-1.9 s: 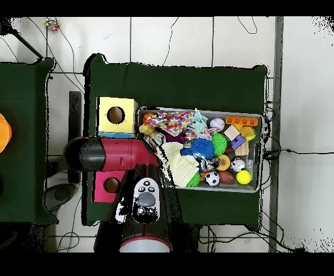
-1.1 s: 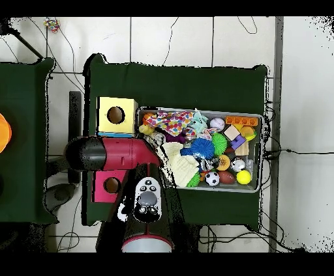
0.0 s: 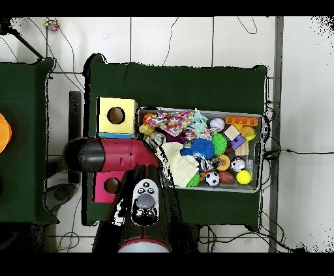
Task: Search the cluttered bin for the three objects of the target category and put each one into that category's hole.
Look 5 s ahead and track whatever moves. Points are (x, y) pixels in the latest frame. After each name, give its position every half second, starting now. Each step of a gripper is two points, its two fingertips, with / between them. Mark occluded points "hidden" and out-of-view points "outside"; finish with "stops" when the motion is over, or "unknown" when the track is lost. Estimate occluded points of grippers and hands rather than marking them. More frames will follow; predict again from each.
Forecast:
gripper: (113, 144)/(113, 144) (111, 154)/(111, 154) (111, 151)/(111, 151) (123, 133)/(123, 133) (129, 129)/(129, 129) (130, 128)/(130, 128) (137, 120)/(137, 120) (139, 125)/(139, 125) (139, 130)/(139, 130) (139, 136)/(139, 136) (134, 140)/(134, 140)

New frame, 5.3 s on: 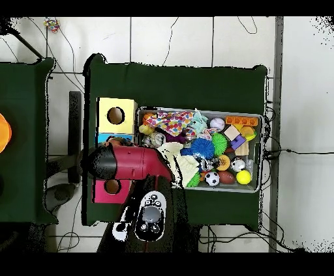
gripper: (131, 141)/(131, 141) (130, 141)/(130, 141) (130, 142)/(130, 142) (124, 144)/(124, 144) (118, 155)/(118, 155) (118, 159)/(118, 159) (114, 161)/(114, 161) (114, 144)/(114, 144) (134, 126)/(134, 126) (142, 117)/(142, 117) (144, 112)/(144, 112)

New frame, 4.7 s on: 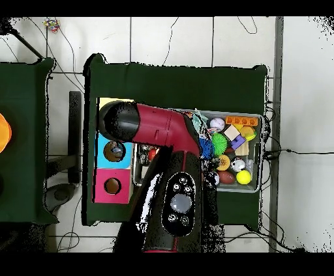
gripper: (143, 116)/(143, 116) (149, 109)/(149, 109) (166, 103)/(166, 103) (174, 100)/(174, 100) (173, 96)/(173, 96) (171, 106)/(171, 106) (168, 107)/(168, 107) (164, 106)/(164, 106) (166, 104)/(166, 104) (165, 108)/(165, 108) (165, 108)/(165, 108)

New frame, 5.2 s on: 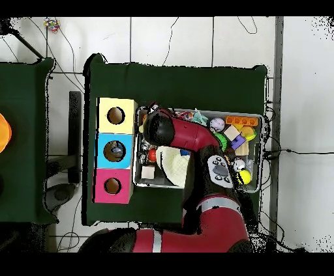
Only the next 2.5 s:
polka dot cloth: (170, 122) (173, 124) (170, 135) (167, 139) (164, 139) (171, 130)
gripper: (165, 108)/(165, 108) (163, 123)/(163, 123) (160, 139)/(160, 139) (162, 138)/(162, 138) (168, 135)/(168, 135) (177, 125)/(177, 125)

